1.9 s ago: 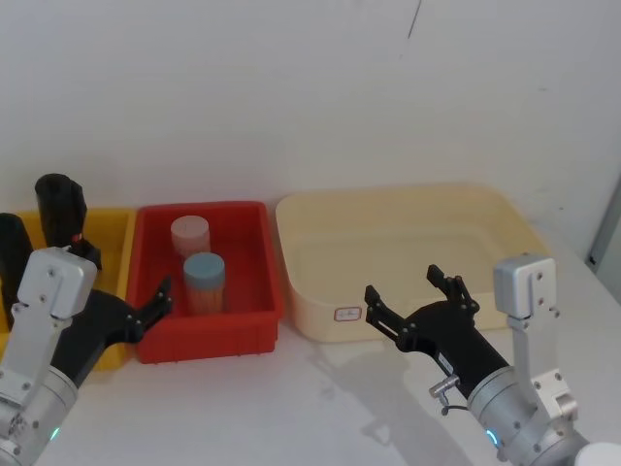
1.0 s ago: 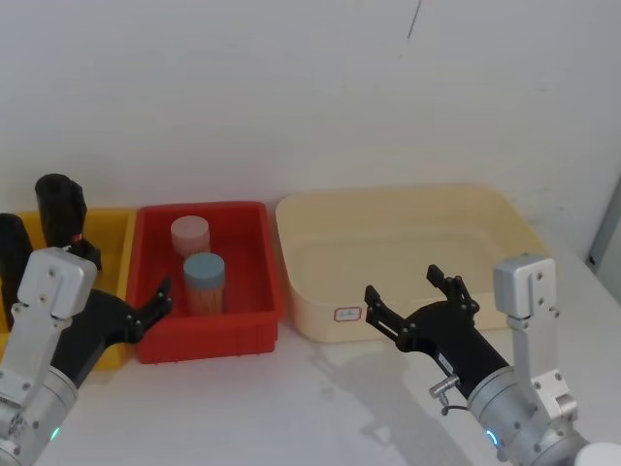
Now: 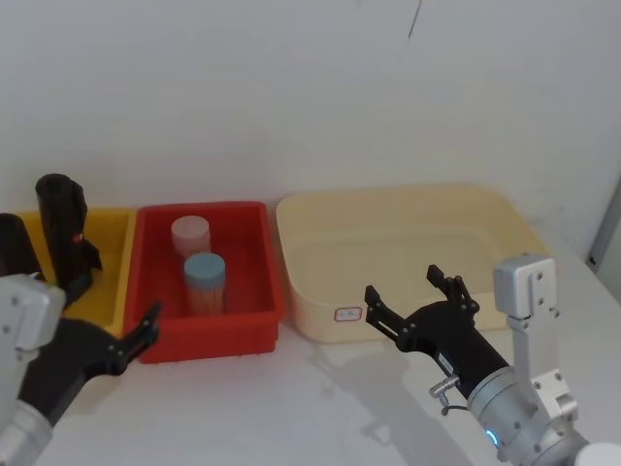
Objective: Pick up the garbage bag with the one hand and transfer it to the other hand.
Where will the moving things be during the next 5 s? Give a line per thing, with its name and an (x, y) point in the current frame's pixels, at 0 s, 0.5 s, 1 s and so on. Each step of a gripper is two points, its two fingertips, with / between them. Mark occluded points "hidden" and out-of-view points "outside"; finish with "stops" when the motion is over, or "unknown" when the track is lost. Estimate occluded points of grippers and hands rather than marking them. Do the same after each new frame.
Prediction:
black garbage bag roll: (22, 275) (22, 275) (22, 275) (25, 274) (27, 274) (27, 274) (25, 274) (14, 272) (28, 246) (82, 190) (148, 144)
robot's left gripper: (97, 274)/(165, 303) (25, 292)/(100, 313) outside/(52, 285) outside/(48, 271) outside/(36, 260) outside/(38, 254) outside/(45, 249) outside/(24, 245) (11, 215)/(44, 227) (73, 149)/(99, 161) (144, 99)/(168, 111)
robot's right gripper: (369, 286)/(429, 265) (369, 286)/(429, 265) (369, 286)/(429, 265) (369, 286)/(429, 265) (369, 286)/(429, 265) (369, 286)/(429, 265) (369, 286)/(429, 265) (369, 286)/(429, 265) (357, 260)/(417, 236) (333, 212)/(390, 178) (296, 222)/(345, 174)

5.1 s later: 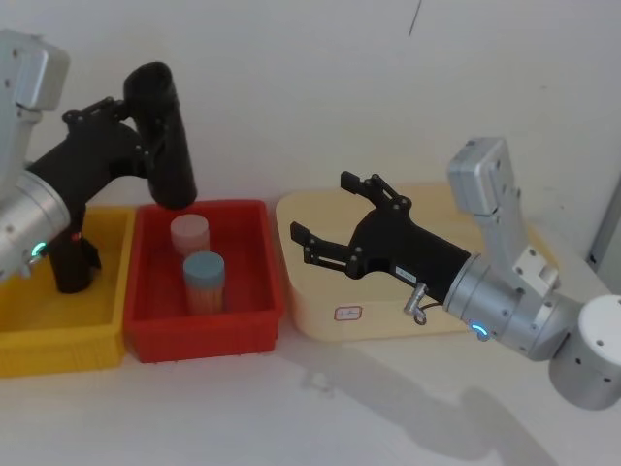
black garbage bag roll: (161, 136) (194, 138) (209, 145) (224, 152) (232, 155) (237, 157) (241, 159) (243, 159) (245, 157) (253, 152) (273, 144)
robot's left gripper: (155, 94)/(179, 107) (187, 97)/(210, 109) (202, 108)/(224, 119) (217, 111)/(239, 122) (222, 114)/(244, 125) (224, 117)/(246, 127) (229, 120)/(251, 130) (231, 120)/(253, 130) (228, 119)/(258, 132) (216, 114)/(273, 139) (199, 115)/(261, 143)
robot's right gripper: (292, 224)/(340, 174) (271, 208)/(321, 160) (241, 205)/(292, 158) (215, 212)/(265, 166) (211, 204)/(262, 163) (219, 205)/(270, 168) (216, 198)/(263, 166) (222, 184)/(252, 166) (222, 183)/(251, 165) (228, 178)/(258, 161) (255, 165)/(284, 150)

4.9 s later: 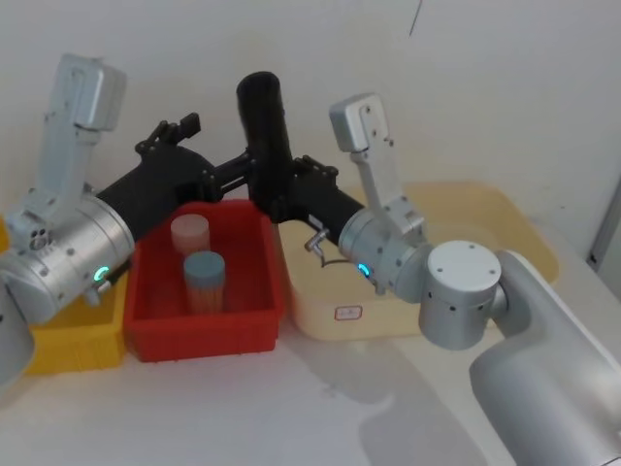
black garbage bag roll: (266, 145) (303, 142) (372, 216) (428, 275) (431, 274) (434, 274) stops
robot's left gripper: (206, 115)/(267, 143) (156, 117)/(222, 143) (94, 108)/(167, 132) (63, 103)/(140, 127) (52, 101)/(131, 125) stops
robot's right gripper: (247, 168)/(277, 152) (285, 163)/(315, 148) (331, 188)/(365, 170) (342, 204)/(394, 178) (346, 207)/(399, 181) (314, 207)/(364, 175) (254, 218)/(298, 176) (168, 244)/(206, 193) (140, 258)/(178, 206) (143, 267)/(179, 216) (147, 264)/(183, 215)

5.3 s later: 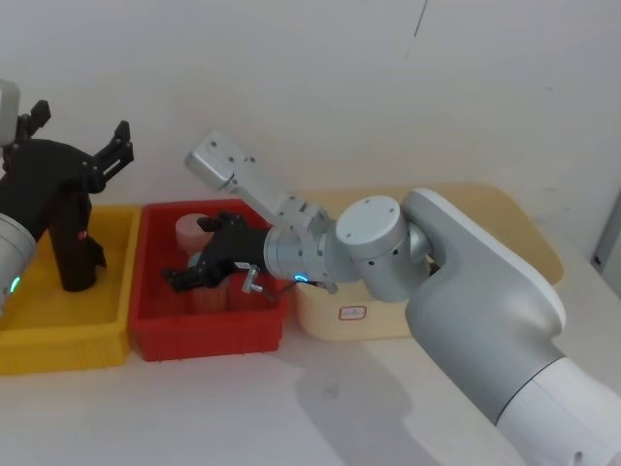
toothpick jar with blue lid: (209, 282) (207, 283) (205, 283) (198, 276) (201, 264) (243, 229) (285, 195) (319, 176) (323, 219) (326, 262) (328, 280)
robot's right gripper: (156, 271)/(190, 222) (167, 278)/(201, 232) (177, 285)/(210, 239) (179, 280)/(204, 247) (167, 247)/(193, 220) (205, 157)/(236, 134) (283, 111)/(315, 93) (303, 153)/(333, 134) (303, 203)/(344, 174) (300, 189)/(344, 160) (287, 175)/(332, 138)

